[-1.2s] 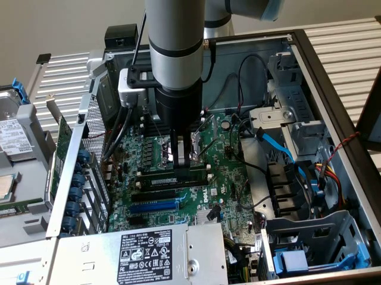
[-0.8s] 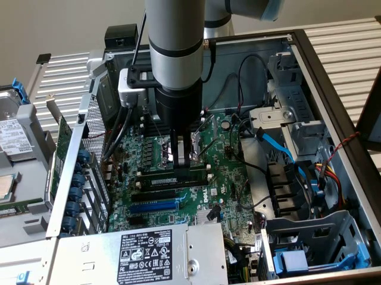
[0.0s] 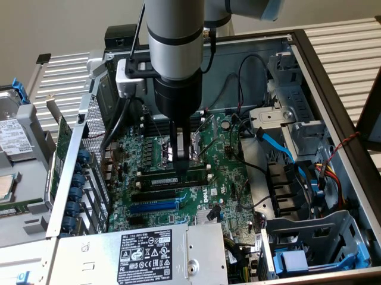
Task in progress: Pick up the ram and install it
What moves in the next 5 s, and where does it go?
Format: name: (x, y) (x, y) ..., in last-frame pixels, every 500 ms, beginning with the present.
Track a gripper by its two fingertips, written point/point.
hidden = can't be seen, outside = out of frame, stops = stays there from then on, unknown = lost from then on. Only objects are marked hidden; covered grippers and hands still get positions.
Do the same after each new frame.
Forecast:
black robot gripper: (182, 174)/(181, 164) (181, 172)/(181, 162) (181, 171)/(181, 161) (181, 170)/(180, 159) (181, 167)/(180, 159) (181, 164)/(180, 162) (181, 163)/(180, 162) (181, 163)/(180, 162) (181, 164)/(180, 163) (180, 166)/(179, 164) (180, 170)/(179, 169)

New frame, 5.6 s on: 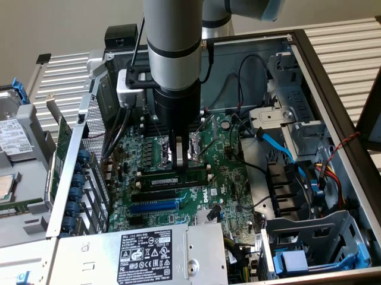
black robot gripper: (180, 174)/(180, 172) (180, 175)/(180, 173) (180, 175)/(180, 173) (180, 174)/(180, 173) (180, 174)/(180, 172) (180, 171)/(180, 170) (180, 167)/(179, 165) (179, 164)/(179, 162) stops

